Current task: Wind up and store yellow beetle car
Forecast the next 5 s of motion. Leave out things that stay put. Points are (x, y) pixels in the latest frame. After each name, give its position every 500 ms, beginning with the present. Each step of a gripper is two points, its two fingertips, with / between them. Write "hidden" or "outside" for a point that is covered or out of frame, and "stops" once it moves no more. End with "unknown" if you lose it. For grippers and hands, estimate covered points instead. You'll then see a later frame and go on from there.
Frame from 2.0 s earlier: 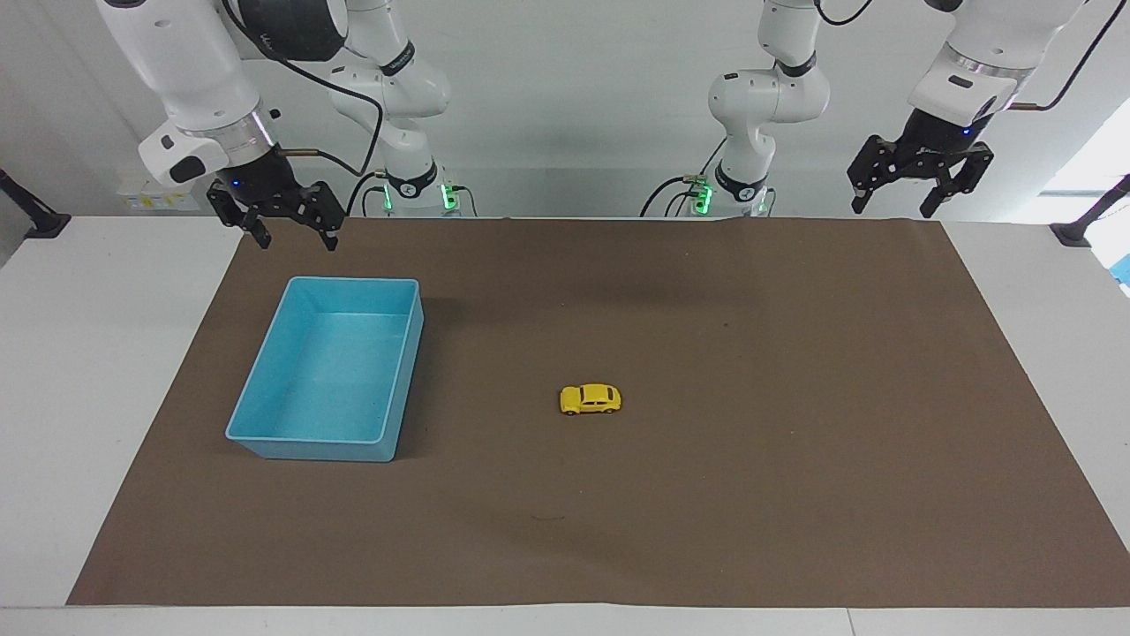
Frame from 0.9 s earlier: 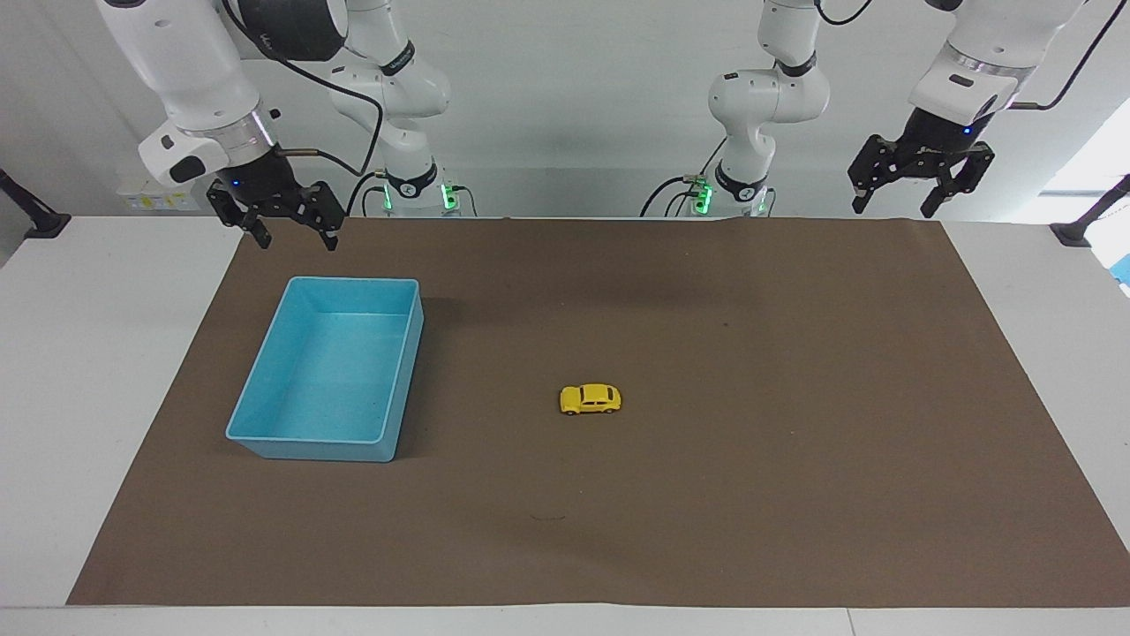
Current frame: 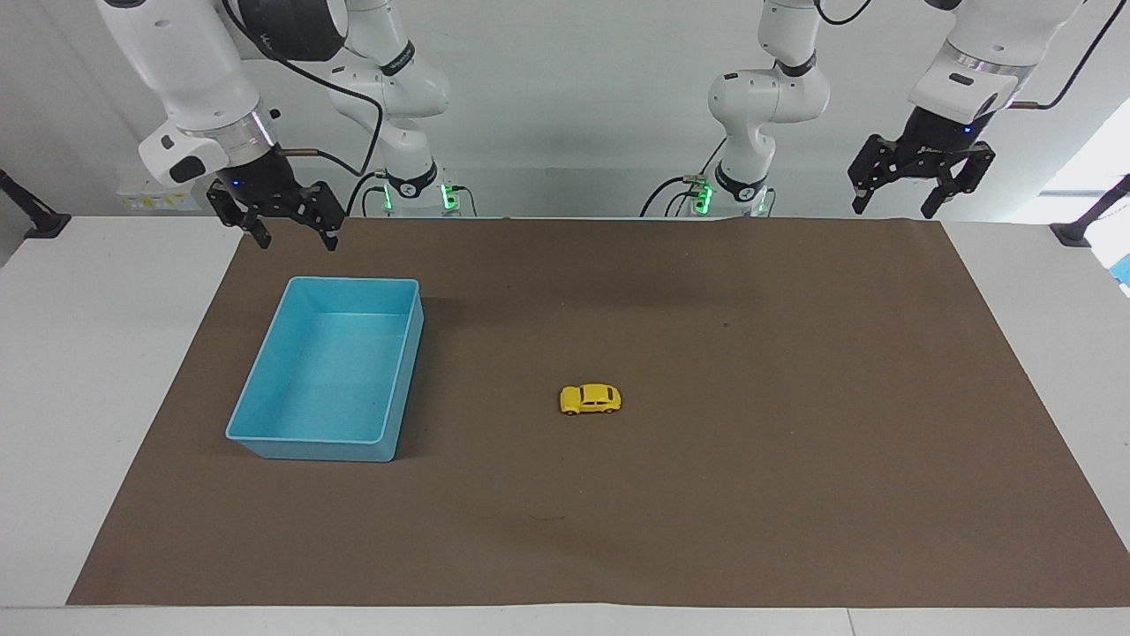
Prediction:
robot's left gripper: (862, 209)/(926, 212) (862, 209)/(926, 213) (860, 216)/(925, 219) (858, 234)/(915, 228) (833, 263)/(876, 244) (822, 279)/(852, 250) (788, 303)/(794, 264) (739, 343)/(723, 299) (665, 370)/(648, 326) (623, 388)/(610, 346) (600, 414)/(587, 371)

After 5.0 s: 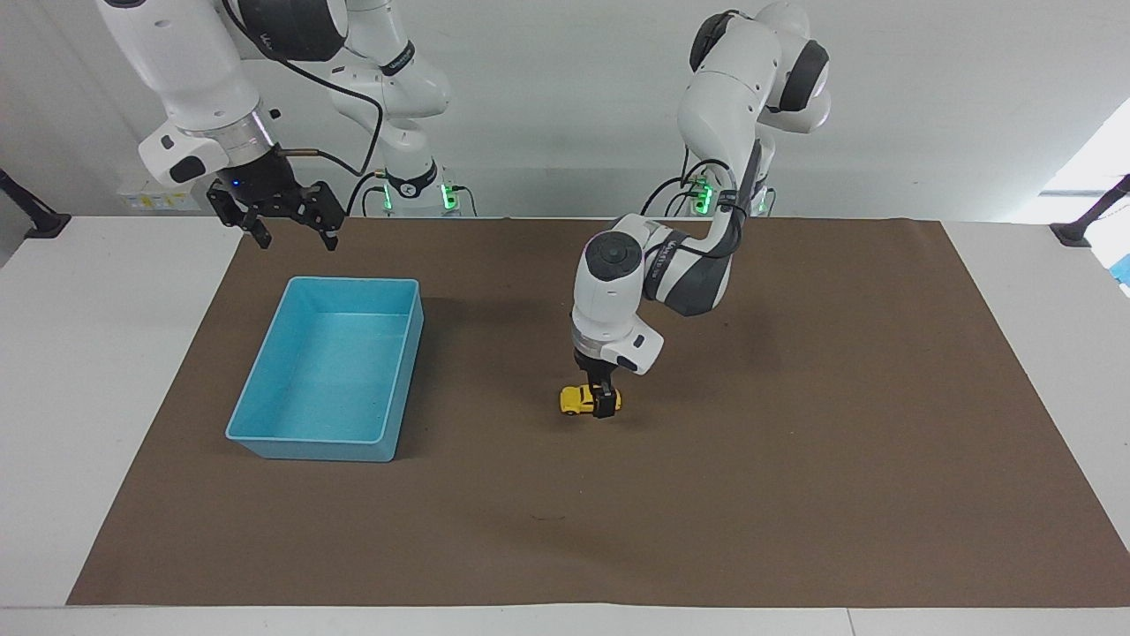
yellow beetle toy car: (590, 399) (590, 399) (589, 399) (592, 397) (622, 397) (649, 399) (665, 402) (631, 404) (506, 403) (440, 405) (440, 405)
robot's left gripper: (600, 414)/(587, 371) (600, 415)/(587, 373) (599, 411)/(590, 381) (597, 407)/(593, 387) (628, 407)/(623, 387) (662, 409)/(657, 388) (672, 411)/(666, 389) (694, 411)/(680, 367) (704, 412)/(688, 368) (727, 412)/(720, 368) (768, 385)/(789, 349)

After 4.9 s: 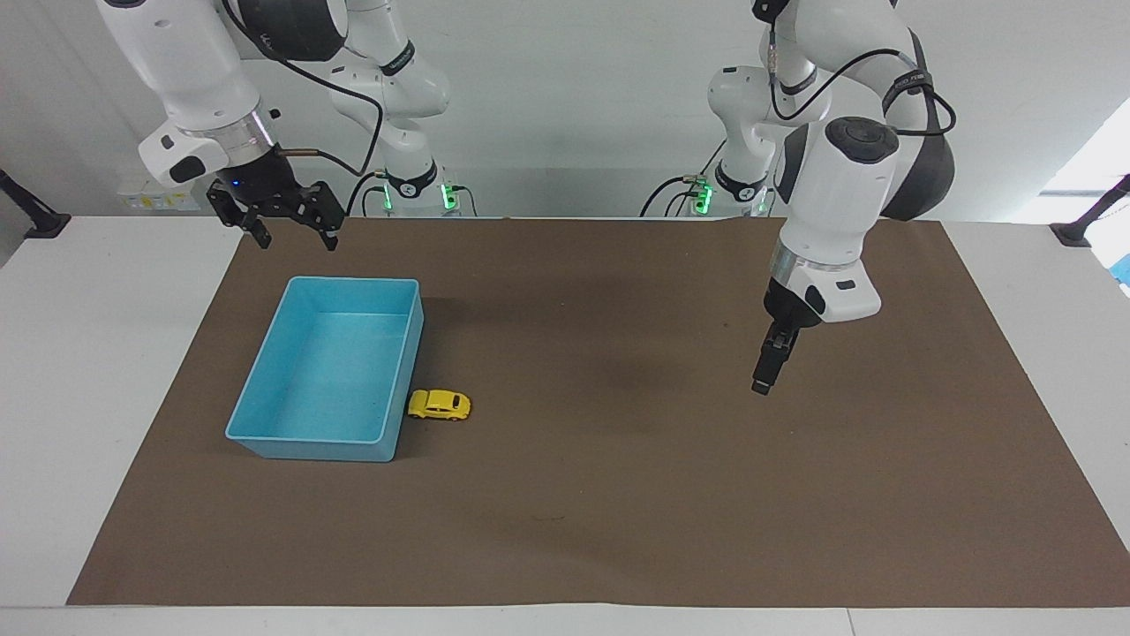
robot's left gripper: (763, 390)/(779, 351) (789, 351)/(837, 331) (845, 317)/(906, 315) (867, 265)/(933, 267) (868, 212)/(936, 214) (861, 196)/(929, 201) (862, 195)/(929, 200) (873, 195)/(939, 199) stops
robot's right gripper: (268, 243)/(330, 245) (268, 243)/(330, 245) (267, 243)/(329, 245) (281, 248)/(344, 249) (324, 244)/(383, 253) (349, 236)/(396, 259) (387, 248)/(416, 285) (415, 279)/(435, 321) (432, 309)/(438, 353) (445, 333)/(444, 377) (449, 355)/(448, 399)

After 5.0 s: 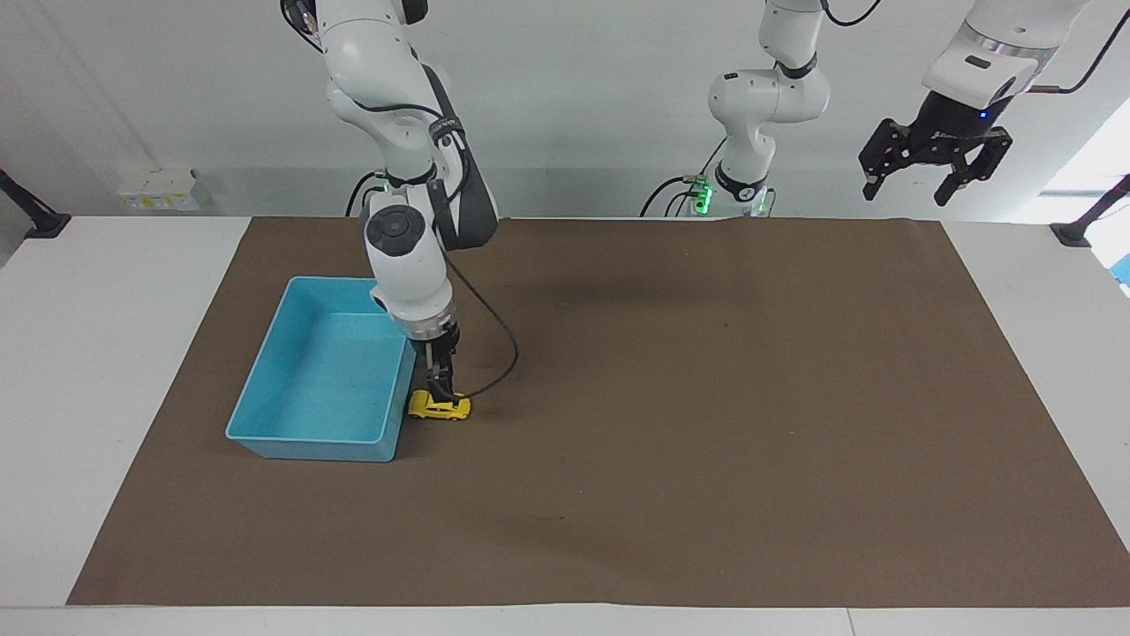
yellow beetle toy car: (440, 405) (440, 405) (440, 405) (441, 400) (442, 397) (444, 392) (444, 376) (441, 352) (421, 333) (372, 326) (324, 326)
robot's right gripper: (449, 355)/(448, 399) (446, 366)/(443, 408) (441, 371)/(438, 412) (441, 388)/(440, 409) (445, 385)/(444, 405) (444, 383)/(444, 403) (448, 365)/(449, 386) (436, 335)/(445, 354) (415, 320)/(433, 333) (362, 310)/(387, 314) (300, 314)/(326, 314)

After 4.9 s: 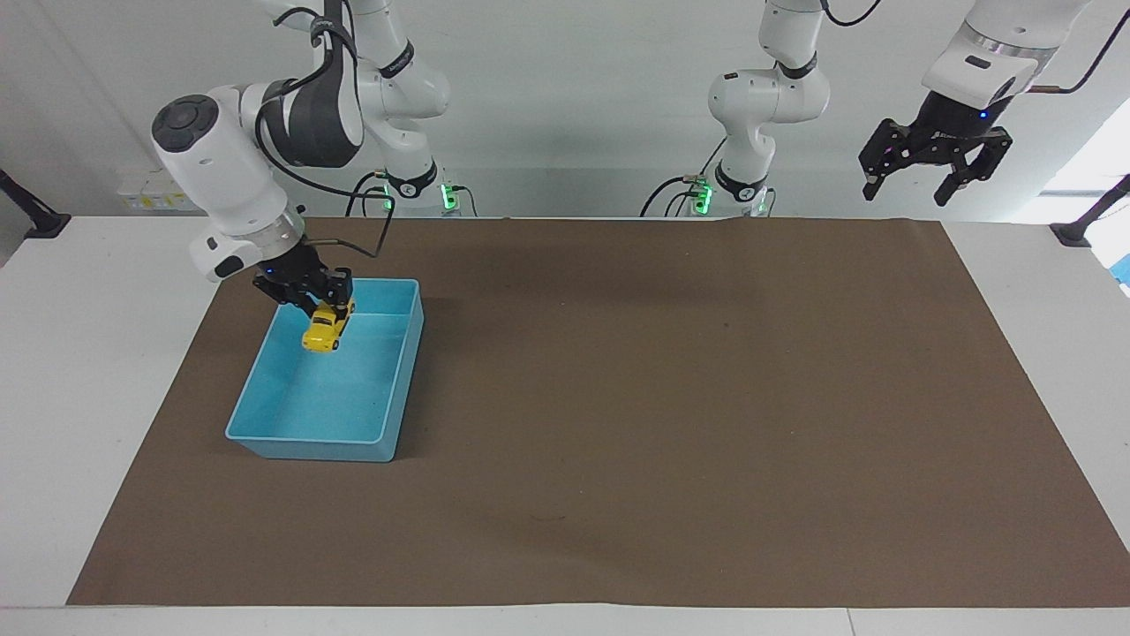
yellow beetle toy car: (328, 327) (314, 326) (314, 332) (331, 346) (341, 360) (346, 365) stops
robot's right gripper: (315, 314)/(341, 315) (288, 314)/(314, 312) (302, 322)/(328, 321) (319, 338)/(343, 336) (330, 352)/(352, 349) (335, 365)/(357, 362) (322, 366)/(368, 360) (308, 366)/(358, 358) (307, 347)/(362, 347) (299, 306)/(357, 307) (282, 252)/(343, 253)

